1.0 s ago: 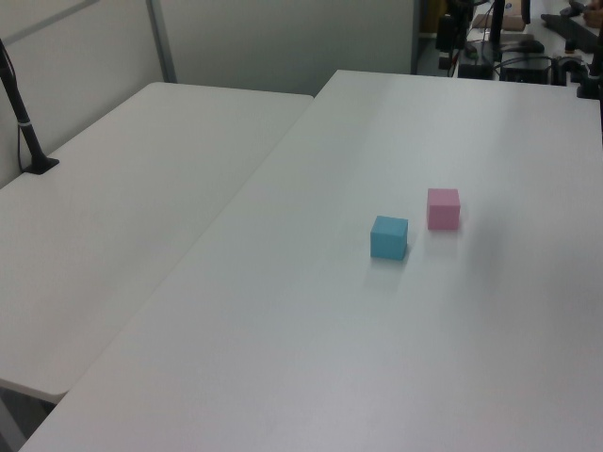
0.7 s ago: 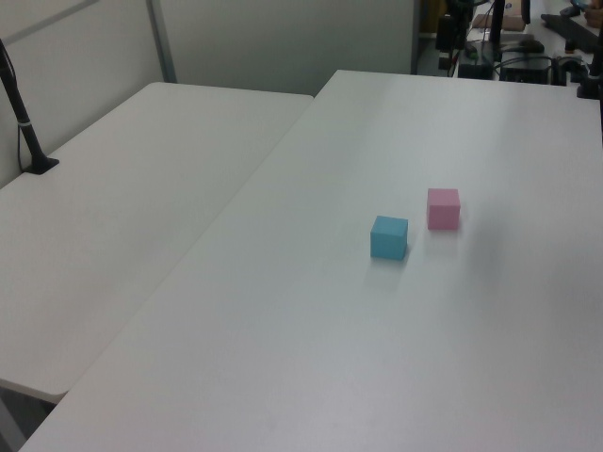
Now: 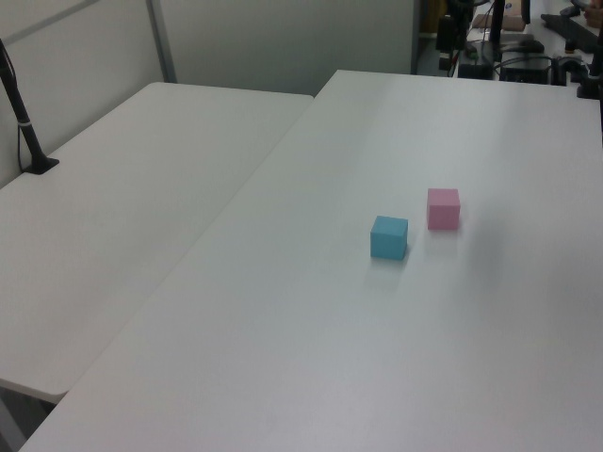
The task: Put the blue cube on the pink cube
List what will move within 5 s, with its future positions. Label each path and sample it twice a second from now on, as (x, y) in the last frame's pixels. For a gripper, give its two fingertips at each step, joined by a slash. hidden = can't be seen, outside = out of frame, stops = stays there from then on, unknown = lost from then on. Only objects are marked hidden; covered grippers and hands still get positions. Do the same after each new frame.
blue cube: (389, 237) (389, 237) (389, 237) (389, 237) (389, 237) (389, 237) (387, 236) (386, 212) (430, 161) (445, 169) (446, 179)
gripper: (459, 50)/(446, 69) (456, 61)/(452, 81) (431, 116)/(431, 137) (408, 179)/(405, 201) (403, 200)/(398, 226) (397, 213)/(390, 240) (394, 223)/(389, 239) (392, 199)/(386, 213) (432, 143)/(431, 157) (449, 153)/(451, 168) (448, 162)/(450, 178)

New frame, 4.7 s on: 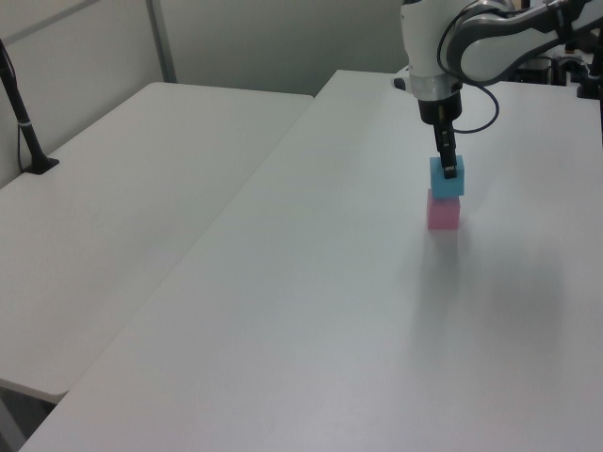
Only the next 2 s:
gripper: (449, 161)/(452, 176) (446, 159)/(450, 178) (444, 145)/(447, 170) (479, 68)/(474, 87) (477, 37)/(462, 52)

